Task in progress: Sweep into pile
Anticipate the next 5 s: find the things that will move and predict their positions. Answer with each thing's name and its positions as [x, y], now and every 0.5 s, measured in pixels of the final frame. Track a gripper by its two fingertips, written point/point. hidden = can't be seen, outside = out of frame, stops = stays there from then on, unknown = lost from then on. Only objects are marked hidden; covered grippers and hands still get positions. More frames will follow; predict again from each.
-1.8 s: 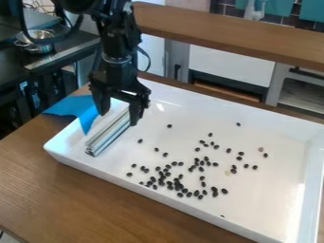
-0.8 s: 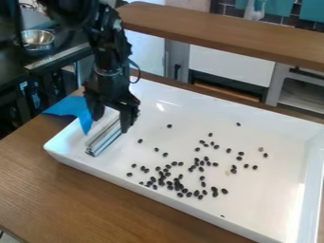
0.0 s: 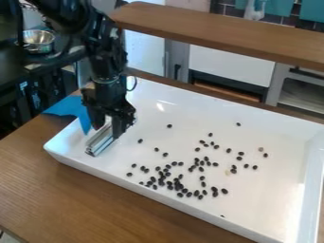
silver metal bar: [112, 131] [111, 133] [122, 144] [137, 156] [159, 167] [193, 184] [226, 202] [220, 176] [185, 132] [160, 122] [148, 124]
black beans: [191, 171] [191, 171] [191, 172] [192, 172] [195, 174] [215, 185] [239, 199] [250, 206] stops
white rectangular tray: [196, 157] [196, 157] [196, 157] [196, 157] [196, 157] [196, 158] [194, 161] [193, 162] stops
black robot gripper: [99, 129]/[115, 139] [99, 133]/[110, 141] [109, 144]/[121, 152] [124, 156]/[137, 165] [144, 164]/[160, 174] [181, 181]/[199, 192] [213, 200]/[233, 210] [208, 174]/[228, 181] [173, 129]/[190, 134] [148, 119]/[163, 126] [137, 123]/[150, 129]

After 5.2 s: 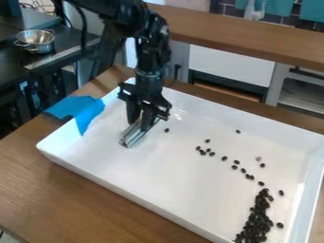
silver metal bar: [143, 125] [160, 133] [176, 142] [197, 147] [212, 151] [209, 151] [190, 135] [183, 132] [190, 140] [210, 152] [229, 165]
black robot gripper: [132, 124]/[145, 131] [149, 131]/[162, 138] [165, 138]/[178, 146] [187, 144]/[202, 151] [202, 148]/[217, 155] [200, 147]/[214, 155] [180, 132]/[193, 138] [173, 129]/[187, 135] [180, 137]/[193, 145] [200, 148]/[214, 156] [219, 160]/[234, 169]

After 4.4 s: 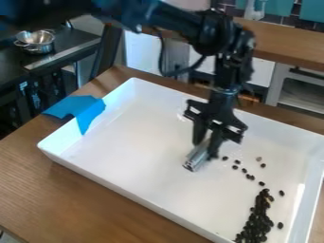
silver metal bar: [206, 150] [225, 162] [244, 175] [236, 162] [211, 131] [207, 127] [216, 139] [228, 151] [241, 165] [238, 157] [205, 129]
black beans: [253, 208] [255, 210] [258, 211] stops
black robot gripper: [196, 145]/[211, 154] [215, 158]/[230, 167] [234, 170]/[249, 180] [226, 158]/[241, 166] [200, 129]/[214, 134] [195, 124]/[210, 129] [205, 136]/[220, 142] [218, 148]/[232, 155] [230, 160]/[245, 168] [227, 152]/[240, 159] [192, 126]/[205, 131]

